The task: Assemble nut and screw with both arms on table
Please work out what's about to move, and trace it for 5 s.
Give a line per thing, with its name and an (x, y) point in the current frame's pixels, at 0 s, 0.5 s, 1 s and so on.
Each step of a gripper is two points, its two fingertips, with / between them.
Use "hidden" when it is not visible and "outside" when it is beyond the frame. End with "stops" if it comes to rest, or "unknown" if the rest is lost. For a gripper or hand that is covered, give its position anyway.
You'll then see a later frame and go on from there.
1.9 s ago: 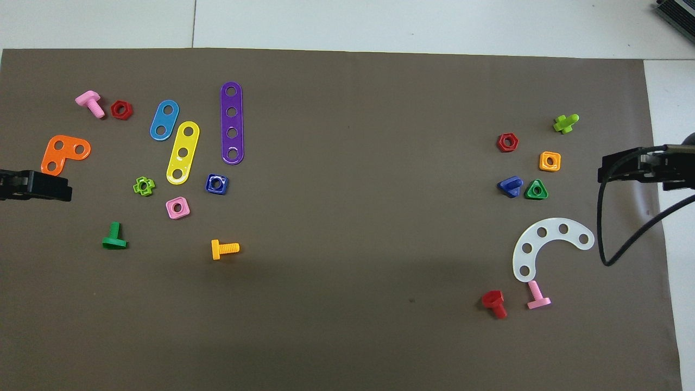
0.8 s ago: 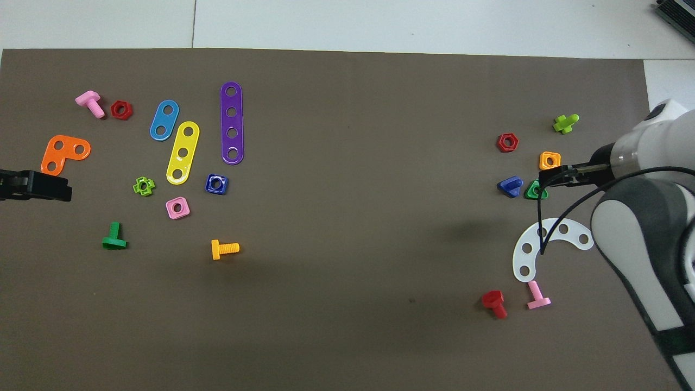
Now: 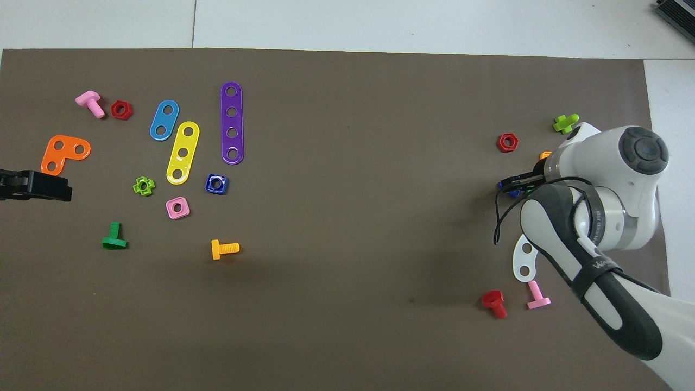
blue triangular-head screw: (509, 187) (509, 187) (509, 187) (513, 179) (489, 170) (414, 167) hidden hidden hidden (338, 184) (338, 184)
robot's left gripper: (62, 192)/outside (62, 192)/outside (62, 192)/outside (64, 192)/(2, 192) (65, 192)/(2, 191) (65, 192)/(3, 192) (83, 192)/(25, 191) (152, 172)/(106, 169) (210, 166)/(175, 160) (226, 174)/(198, 167) (226, 184)/(201, 178)
robot's right gripper: (534, 182)/(506, 187) (525, 182)/(506, 186) (521, 182)/(509, 185) (519, 182)/(511, 183) (522, 159)/(513, 159) (401, 163)/(392, 162) (347, 180)/(339, 179) (349, 184)/(326, 180) (420, 146)/(376, 133) (560, 133)/(510, 119) (641, 162)/(582, 146)

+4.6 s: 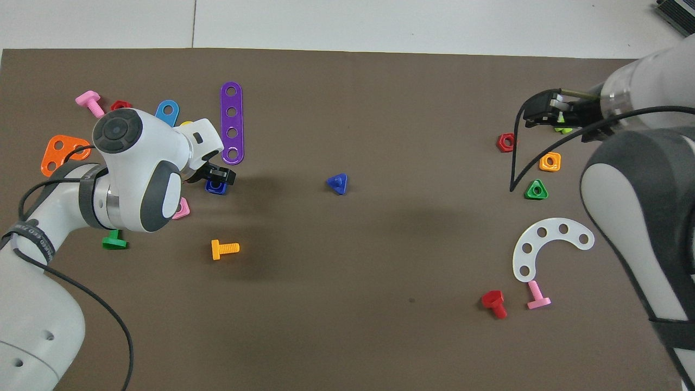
blue square nut: (217, 184) (217, 184) (217, 184) (223, 170) (280, 171) (333, 177) (340, 174) (339, 177) stops
robot's left gripper: (226, 177)/(199, 170) (226, 185)/(201, 179) (223, 185)/(205, 180) (225, 170)/(206, 167) (287, 169)/(267, 169) (337, 176)/(318, 177) (345, 172)/(326, 173) (344, 174)/(325, 175) stops
robot's right gripper: (585, 135)/(533, 122) (648, 166)/(588, 152) (663, 177)/(601, 165) (683, 186)/(621, 174) (676, 191)/(614, 180) stops

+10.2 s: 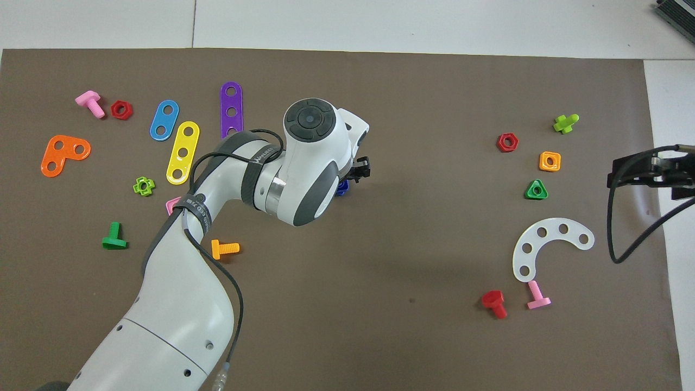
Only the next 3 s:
robot's left gripper: (354, 176)/(325, 182) (338, 157)/(299, 168) (224, 124)/(178, 136) (123, 157)/(75, 161) (80, 188)/(18, 190) (76, 181)/(12, 183) (75, 178)/(10, 180)

